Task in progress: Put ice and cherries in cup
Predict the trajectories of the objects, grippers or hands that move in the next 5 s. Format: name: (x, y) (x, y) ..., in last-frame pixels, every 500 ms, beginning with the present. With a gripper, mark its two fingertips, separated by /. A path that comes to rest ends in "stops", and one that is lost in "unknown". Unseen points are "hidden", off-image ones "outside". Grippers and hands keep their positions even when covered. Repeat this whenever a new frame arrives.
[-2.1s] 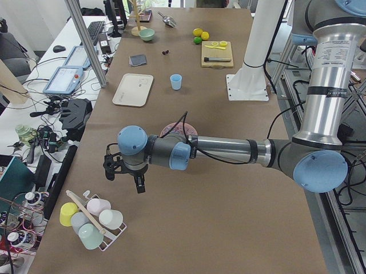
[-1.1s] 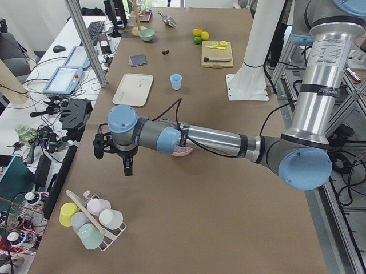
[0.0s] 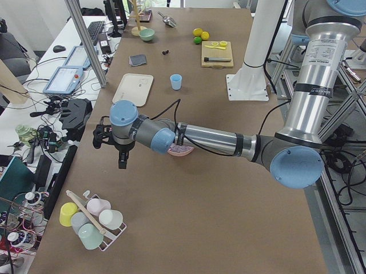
clear ice cube: hidden (174, 141) (174, 141) (174, 141) (174, 141) (174, 141) (174, 141) (174, 141) (172, 139) (163, 131) (162, 114)
robot's left gripper: (124, 166)/(127, 147) (130, 152)/(136, 134) (152, 131)/(159, 117) (166, 129)/(175, 118) (170, 136)/(181, 126) (173, 140)/(183, 130) (175, 143)/(186, 133) (178, 144)/(186, 137) (179, 141)/(183, 138) (167, 132)/(172, 128) (151, 101)/(155, 98)
robot's right gripper: (167, 7)/(167, 2) (167, 8)/(166, 3) (166, 8)/(166, 3) (166, 6)/(167, 1) (168, 4)/outside (169, 3)/outside (169, 1)/outside outside outside outside (172, 3)/outside

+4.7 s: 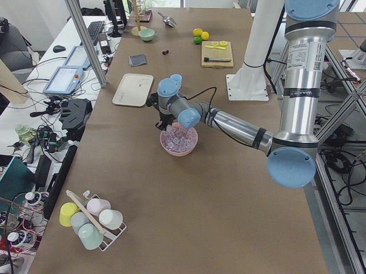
clear ice cube: (160, 128) (164, 104) (168, 79) hidden hidden hidden hidden hidden hidden hidden hidden
robot's left gripper: (159, 123)/(163, 119) (152, 89)/(156, 85) (166, 75)/(170, 71) (173, 77)/(177, 73) (175, 78)/(178, 75) (172, 77)/(175, 73) (171, 77)/(175, 74) (170, 78)/(178, 70) (163, 82)/(173, 73) (157, 99)/(168, 91) (153, 121)/(166, 114)
robot's right gripper: outside (173, 4)/outside (173, 5)/(174, 0) stops

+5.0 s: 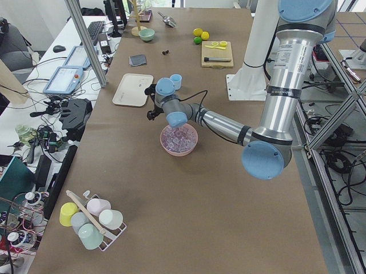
robot's left gripper: (153, 120)/(166, 113) (153, 142)/(168, 135) (156, 149)/(171, 141) (156, 145)/(170, 138) (156, 145)/(171, 137) (160, 141)/(175, 134) (163, 141)/(177, 135) (166, 143)/(180, 136) (166, 146)/(180, 139) (171, 144)/(177, 141) (175, 137)/(175, 137)

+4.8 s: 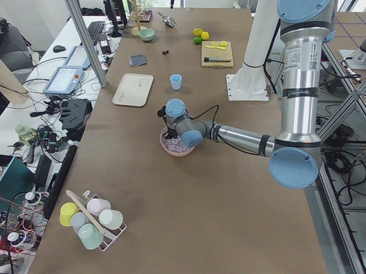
robot's left gripper: (175, 138)/(175, 138) (175, 134)/(175, 134) (169, 134)/(177, 129) (166, 138)/(179, 130) (168, 140)/(181, 132) (168, 141)/(181, 133) (169, 142)/(182, 134) (171, 144)/(182, 138) (174, 146)/(181, 142) (175, 143)/(182, 139) (172, 140)/(179, 135)

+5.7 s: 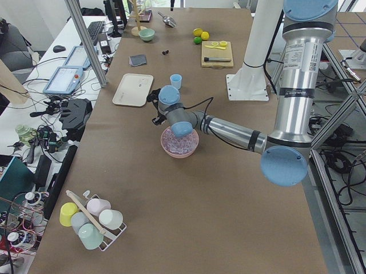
robot's left gripper: (159, 122)/(166, 117) (155, 101)/(161, 95) (164, 86)/(169, 80) (175, 78)/(179, 73) (175, 77)/(179, 72) (174, 77)/(178, 72) (174, 77)/(178, 72) (173, 79)/(177, 74) (172, 79)/(176, 74) (172, 79)/(178, 71) (164, 81)/(170, 73)

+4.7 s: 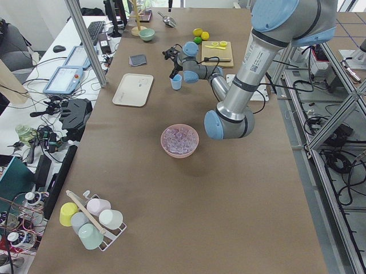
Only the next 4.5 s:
robot's left gripper: (171, 78)/(177, 70) (156, 86)/(163, 77) (136, 107)/(144, 95) (128, 130)/(136, 115) (129, 138)/(137, 122) (129, 144)/(136, 126) (128, 143)/(135, 125) (126, 141)/(133, 124) stops
robot's right gripper: (169, 11)/(169, 6) (166, 13)/(165, 7) (162, 18)/(161, 13) (158, 25)/(157, 20) (161, 32)/(160, 26) (165, 42)/(164, 35) (168, 50)/(166, 43) (167, 56)/(165, 49) stops

